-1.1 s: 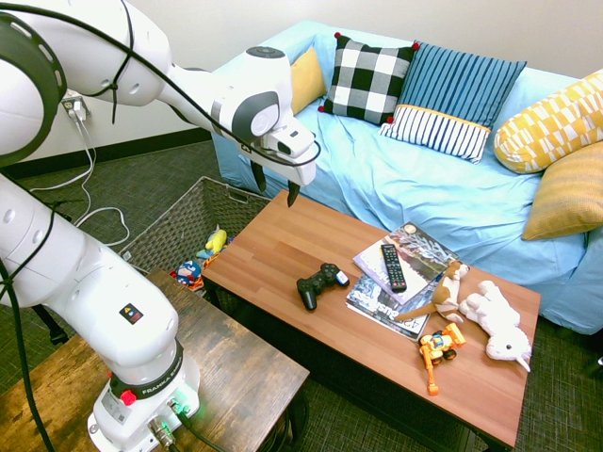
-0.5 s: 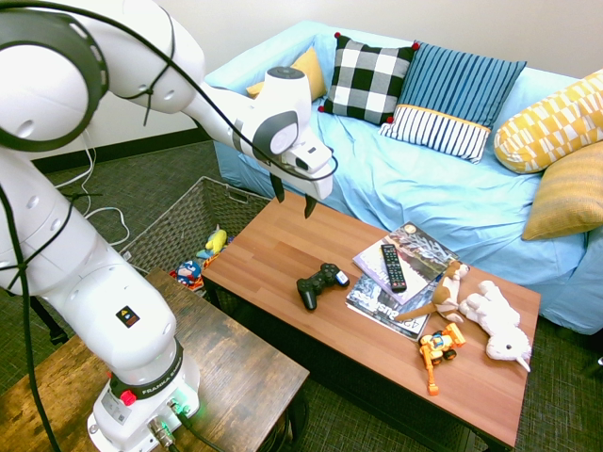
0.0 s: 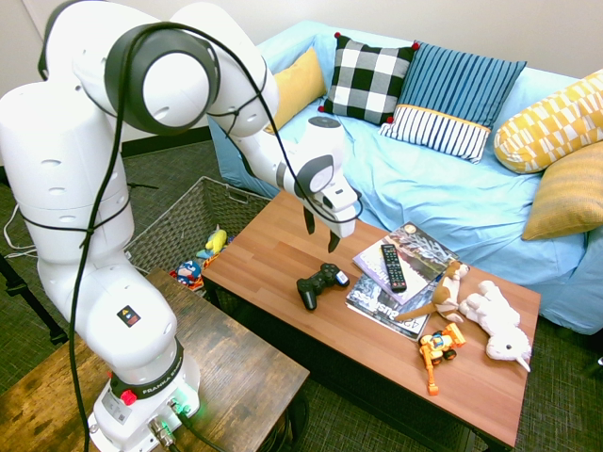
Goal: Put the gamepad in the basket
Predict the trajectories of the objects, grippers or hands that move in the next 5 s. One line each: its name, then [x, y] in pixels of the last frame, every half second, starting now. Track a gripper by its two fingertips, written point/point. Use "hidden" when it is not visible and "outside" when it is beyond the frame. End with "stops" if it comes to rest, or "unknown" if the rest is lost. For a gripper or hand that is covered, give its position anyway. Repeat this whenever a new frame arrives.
black gamepad: [321, 283] [321, 283] [321, 283] [320, 283] [319, 282] [315, 264] [285, 226] [232, 184] [201, 178] [192, 199] [191, 229]
gripper: [331, 247]/[312, 230] [335, 274]/[320, 255] [329, 289]/[315, 270] [327, 296]/[314, 277] [326, 294]/[314, 277] [322, 277]/[312, 265] [294, 235]/[282, 224] [234, 184]/[222, 177] [201, 183]/[189, 177] [194, 203]/[183, 197] [197, 236]/[187, 229]

